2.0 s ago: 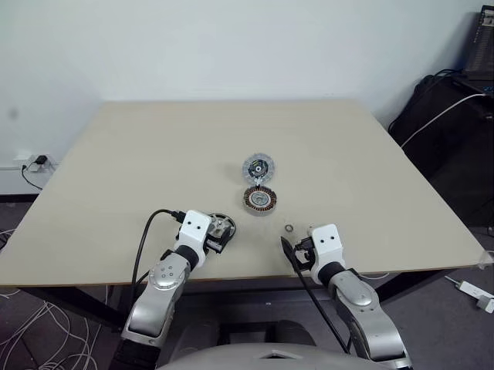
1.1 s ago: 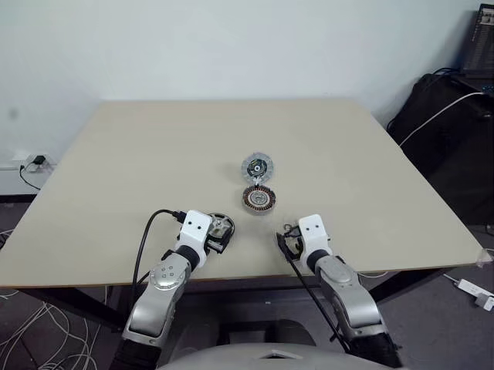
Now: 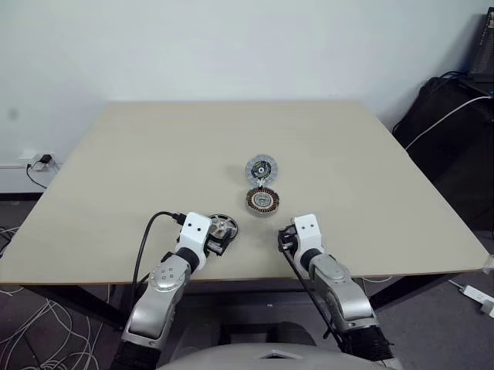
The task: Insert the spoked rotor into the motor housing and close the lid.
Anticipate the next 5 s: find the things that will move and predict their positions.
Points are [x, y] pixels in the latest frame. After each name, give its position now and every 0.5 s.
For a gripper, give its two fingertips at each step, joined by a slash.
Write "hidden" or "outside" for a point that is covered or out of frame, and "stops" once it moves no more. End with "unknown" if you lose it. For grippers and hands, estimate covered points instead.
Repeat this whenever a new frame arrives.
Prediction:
motor housing with copper coils: [262, 202] [259, 201] [256, 200] stops
round grey lid with circuit board: [262, 170] [258, 169] [254, 168] stops
right gripper: [286, 230]/[295, 228] [272, 215]/[279, 213] [252, 196]/[259, 193] [250, 197]/[257, 194] [249, 197]/[255, 194] [249, 197]/[256, 194] [250, 197]/[257, 194] [250, 198]/[257, 195] [250, 199]/[257, 196] [251, 198]/[258, 195] [247, 197]/[258, 192]

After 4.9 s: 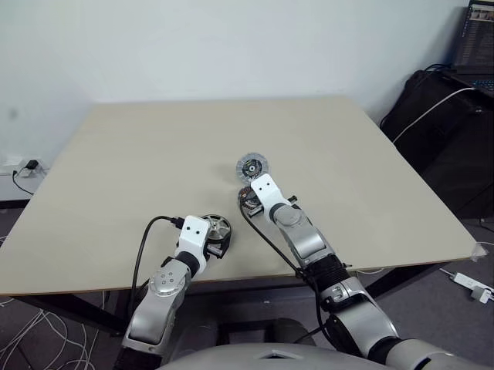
spoked rotor: [215, 229] [215, 229] [215, 229] [215, 229] [215, 229] [214, 228] [215, 228] [218, 227] [218, 221] [239, 195] [257, 183]
left gripper: [208, 223]/[231, 231] [205, 222]/[232, 232] [203, 222]/[234, 233] [203, 223]/[234, 234] [203, 223]/[235, 234] [196, 227]/[225, 229] [194, 229]/[218, 224] [210, 227]/[221, 221] [212, 222]/[217, 217] [231, 197]/[236, 191] [248, 185]/[252, 179]
right gripper: [249, 197]/[257, 193] [241, 194]/[261, 189] [239, 194]/[261, 188] [239, 195]/[260, 189] [239, 193]/[262, 187] [266, 208]/[289, 204] [282, 213]/[305, 209] [284, 212]/[307, 208] [285, 212]/[308, 208] [289, 213]/[312, 209] [293, 215]/[315, 211]

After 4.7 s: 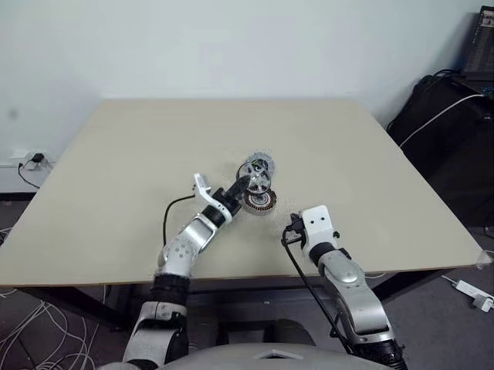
spoked rotor: [254, 178] [259, 186] [262, 193] [261, 197] [261, 197] [258, 194] [255, 194] stops
left gripper: [245, 180]/[249, 175] [250, 188]/[254, 182] [255, 194]/[258, 189] [254, 198]/[257, 193] [256, 180]/[260, 173] [245, 177]/[253, 168] [225, 187]/[237, 180] [206, 205]/[214, 202] [203, 212]/[208, 208] [209, 215]/[214, 212] [217, 219]/[222, 216]
right gripper: [292, 214]/[314, 211] [294, 215]/[316, 212] [296, 215]/[317, 212] [296, 215]/[318, 212] [296, 214]/[318, 211] [296, 213]/[317, 210] [294, 211]/[316, 208] [277, 201]/[298, 196] [250, 189]/[271, 183] [241, 185]/[260, 178] [243, 184]/[259, 178]

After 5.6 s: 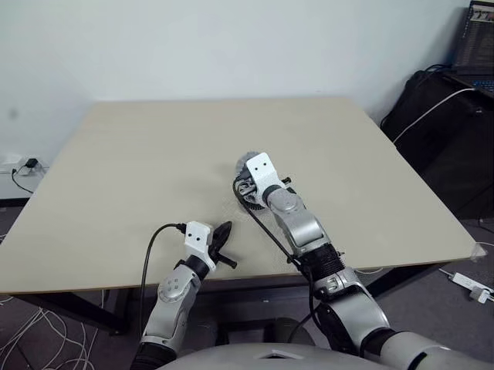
right gripper: [246, 183]/[259, 177] [239, 188]/[249, 182] [239, 189]/[250, 183] [242, 189]/[252, 183] [241, 190]/[251, 185] [246, 192]/[254, 187] [251, 192]/[258, 187] stops

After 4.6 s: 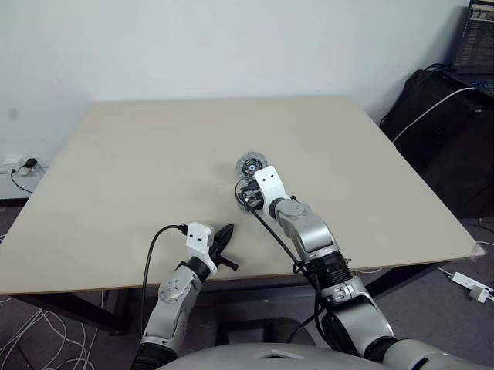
right gripper: [250, 191]/[257, 187] [250, 191]/[257, 187] [251, 191]/[258, 187] [251, 192]/[258, 187] [251, 193]/[258, 188] [253, 193]/[260, 188] [253, 194]/[260, 189] [251, 196]/[262, 190] [251, 200]/[266, 190] [251, 197]/[266, 188] [248, 195]/[263, 187]

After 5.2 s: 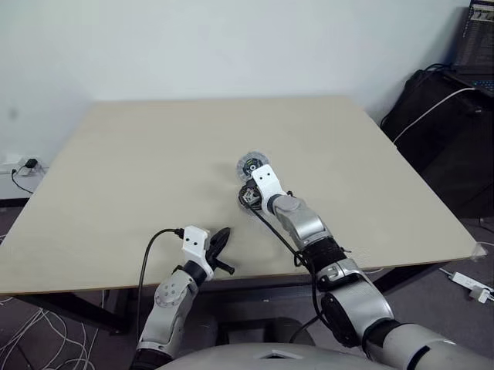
spoked rotor: [255, 197] [255, 199] [255, 199] [255, 199] [256, 199] [258, 214] [258, 226] [254, 226] stops
motor housing with copper coils: [255, 200] [255, 201] [255, 201] [255, 201] [256, 201] [258, 217] [258, 228] [254, 228] stops
round grey lid with circuit board: [253, 167] [253, 169] [253, 169] [253, 169] [262, 167] [274, 186] [283, 201] [281, 200] [280, 201] stops
right gripper: [246, 195]/[262, 187] [247, 203]/[263, 190] [249, 210]/[259, 190] [252, 214]/[259, 189] [252, 214]/[260, 189] [249, 226]/[265, 204] [245, 233]/[269, 216] [239, 220]/[270, 207] [245, 222]/[267, 203] [254, 245]/[263, 214] [255, 240]/[265, 212]

